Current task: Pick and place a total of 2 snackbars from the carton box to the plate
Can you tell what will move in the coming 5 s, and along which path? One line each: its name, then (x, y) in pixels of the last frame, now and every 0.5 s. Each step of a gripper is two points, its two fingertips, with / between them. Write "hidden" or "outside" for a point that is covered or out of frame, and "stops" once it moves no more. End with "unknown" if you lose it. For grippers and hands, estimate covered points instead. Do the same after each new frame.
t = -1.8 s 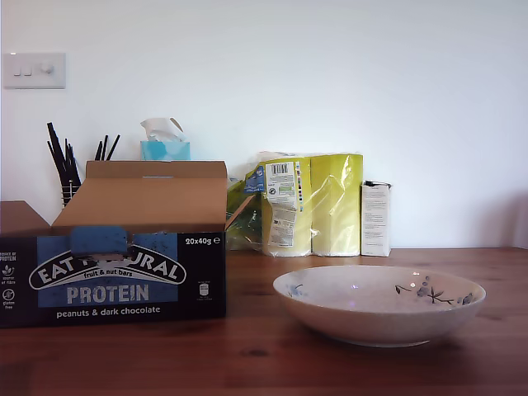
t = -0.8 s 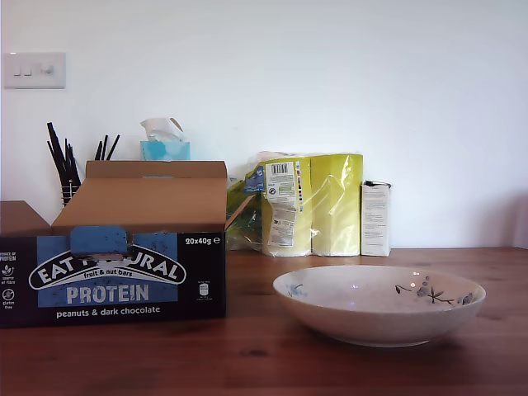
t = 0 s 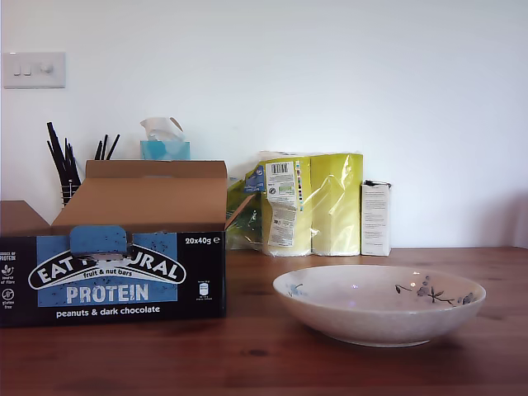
blue wrapped snack bar: hidden hidden hidden hidden hidden hidden hidden hidden (89, 229) (130, 169) (225, 105)
left gripper: outside (34, 68)/(40, 61) (48, 115)/(71, 109) (61, 161)/(102, 157) (75, 208)/(134, 205) (76, 232)/(125, 231) (74, 243)/(115, 241) (75, 246)/(108, 245) (78, 233)/(107, 231) (117, 166)/(148, 167) (211, 103)/(243, 103)

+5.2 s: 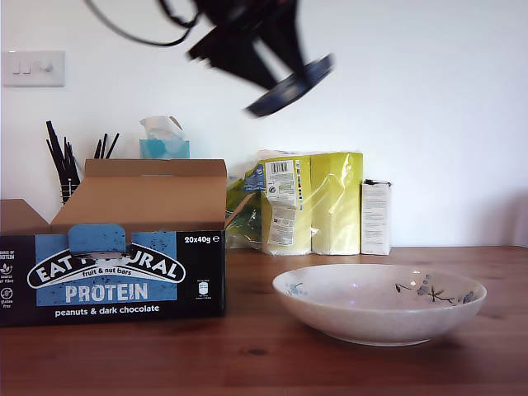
blue wrapped snack bar: (290, 86) (362, 174) (377, 255) (375, 286) (374, 298) stops
left gripper: (275, 88)/(308, 83) (347, 177)/(380, 177) (363, 253)/(398, 262) (360, 276)/(394, 281) (361, 221)/(376, 219) (275, 131)/(281, 129) (192, 162)/(206, 161) (143, 170)/(180, 168) (118, 214)/(168, 210) (125, 239)/(172, 238) (132, 243)/(163, 241)

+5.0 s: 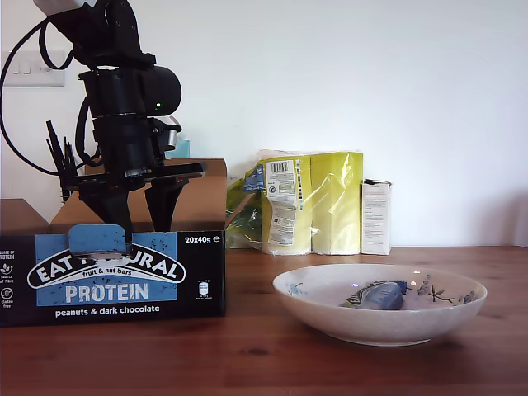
blue wrapped snack bar: hidden (128, 218) (169, 185) (227, 189) (275, 231) (324, 273) (334, 282) (335, 287) stops
left gripper: (132, 243)/(163, 241) (127, 223)/(157, 224) (163, 179)/(195, 181) (218, 179)/(251, 183) (268, 221)/(299, 228) (318, 262)/(348, 272) (327, 256)/(355, 265) (324, 193)/(346, 191) (305, 160)/(313, 157) (194, 125)/(201, 120) (88, 109)/(94, 103)

